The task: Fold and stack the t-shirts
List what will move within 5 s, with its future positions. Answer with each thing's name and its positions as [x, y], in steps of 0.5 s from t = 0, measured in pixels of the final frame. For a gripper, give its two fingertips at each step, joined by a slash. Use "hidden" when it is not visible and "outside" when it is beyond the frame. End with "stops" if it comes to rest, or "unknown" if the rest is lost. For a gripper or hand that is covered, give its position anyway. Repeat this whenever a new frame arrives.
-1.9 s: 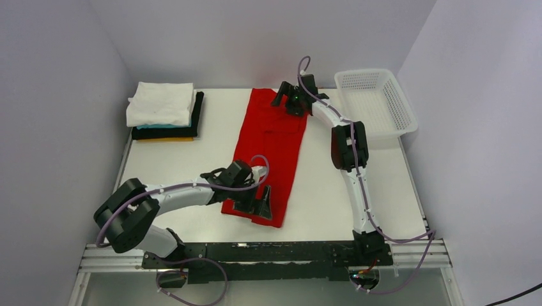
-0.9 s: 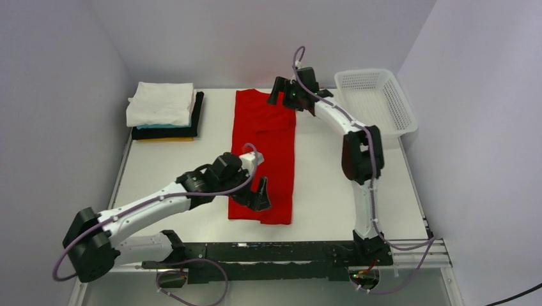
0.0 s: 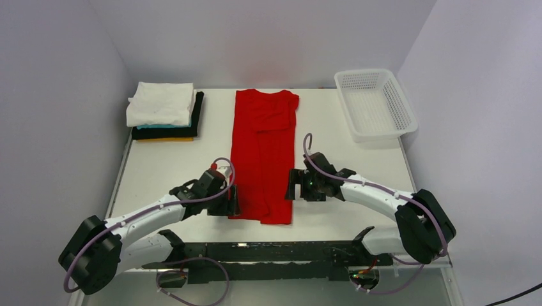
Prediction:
red t-shirt: [263, 156] [263, 157] [263, 158] [262, 164] [262, 154] [263, 145] [263, 140] stops
robot's left gripper: [226, 212]/[240, 212] [233, 215]/[234, 215] [233, 216]/[234, 216] [229, 224]/[229, 224] [235, 204]/[235, 204] [238, 160]/[238, 160] [237, 142]/[237, 142] [236, 142]/[237, 142] [220, 141]/[241, 135] [214, 178]/[235, 171] [222, 176]/[233, 172]
robot's right gripper: [285, 198]/[306, 199] [280, 216]/[296, 216] [287, 225]/[288, 225] [290, 234]/[291, 234] [279, 203]/[280, 203] [283, 167]/[283, 167] [286, 150]/[286, 150] [288, 149]/[288, 149] [279, 137]/[299, 141] [284, 168]/[303, 173] [283, 172]/[299, 177]

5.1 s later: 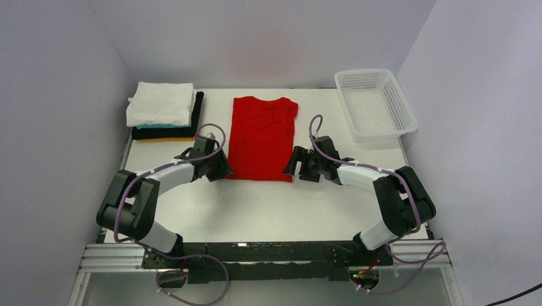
red t-shirt: [263, 139] [263, 139] [263, 148] [263, 163] [263, 164] [263, 155] [263, 152] stops
robot's left gripper: [224, 176]/[233, 172] [232, 175]/[232, 175] [231, 181]/[231, 181] [231, 206]/[231, 206] [226, 187]/[226, 187] [225, 148]/[225, 148] [229, 131]/[229, 131] [229, 130]/[232, 128] [227, 126]/[244, 119] [242, 140]/[258, 134] [238, 143]/[255, 138]
robot's right gripper: [283, 172]/[299, 177] [281, 175]/[293, 177] [286, 182]/[287, 182] [288, 206]/[289, 206] [288, 184]/[288, 184] [296, 155]/[297, 155] [297, 139]/[297, 139] [293, 137]/[295, 137] [285, 128]/[301, 135] [275, 129]/[288, 136] [277, 127]/[292, 134]

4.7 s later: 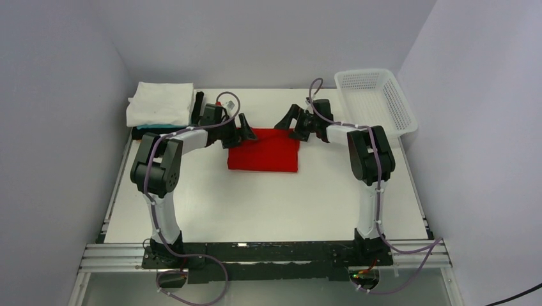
red t-shirt: [263, 150] [263, 150] [263, 150] [265, 149] [273, 148] [250, 136] [216, 116] [195, 95] [184, 95] [172, 106] [169, 107]
robot's left gripper: [240, 145]/[256, 139] [228, 141]/[247, 137] [216, 147]/[237, 143] [231, 150]/[246, 147] [260, 145]/[260, 145] [229, 126]/[229, 126] [192, 95]/[193, 95] [180, 72]/[181, 72] [163, 69]/[164, 69] [145, 95]/[146, 95] [125, 94]/[149, 95]
robot's right gripper: [276, 127]/[289, 136] [289, 124]/[306, 130] [326, 137]/[347, 145] [325, 143]/[347, 150] [324, 147]/[347, 153] stops

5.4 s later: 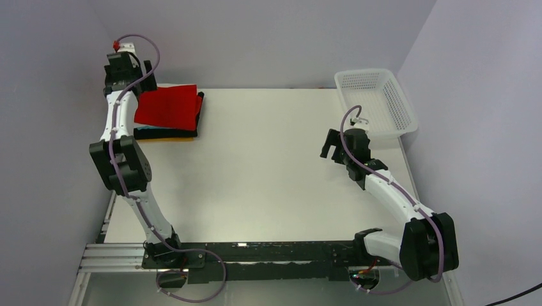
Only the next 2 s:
robot's left gripper: [125, 88]/[150, 85] [140, 110]/[160, 103] [140, 111]/[159, 103] [153, 84]/[178, 77] [179, 163]/[202, 157]

